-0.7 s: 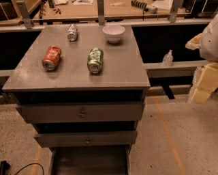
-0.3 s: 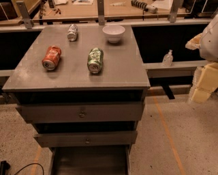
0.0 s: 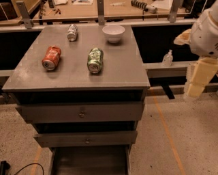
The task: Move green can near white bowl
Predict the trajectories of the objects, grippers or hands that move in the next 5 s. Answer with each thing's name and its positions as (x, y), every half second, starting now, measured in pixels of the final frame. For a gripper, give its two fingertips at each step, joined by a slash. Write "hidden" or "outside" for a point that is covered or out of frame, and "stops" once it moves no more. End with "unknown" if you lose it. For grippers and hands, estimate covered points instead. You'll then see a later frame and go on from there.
green can: (95, 60) (95, 60) (95, 60) (95, 60) (95, 60) (95, 60) (95, 60) (95, 60) (95, 60) (96, 59) (99, 52)
robot gripper: (174, 42)/(188, 99) (133, 33)/(161, 78) (115, 25)/(147, 66) (106, 21)/(141, 61) (96, 22)/(135, 57) (88, 30)/(130, 57) (79, 39)/(124, 57) (77, 48)/(119, 61) (78, 55)/(113, 65) (87, 58)/(106, 63) (92, 51)/(108, 55)

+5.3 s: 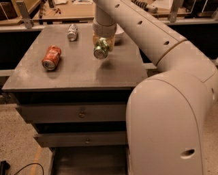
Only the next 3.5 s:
green can: (102, 47) (105, 46) (106, 47) stops
robot gripper: (95, 46)/(111, 51) (98, 45)/(113, 51) (99, 46)/(114, 51) (101, 45)/(115, 52) (100, 43)/(114, 51) (107, 27)/(127, 40) (114, 11)/(140, 30) (119, 0)/(149, 23)

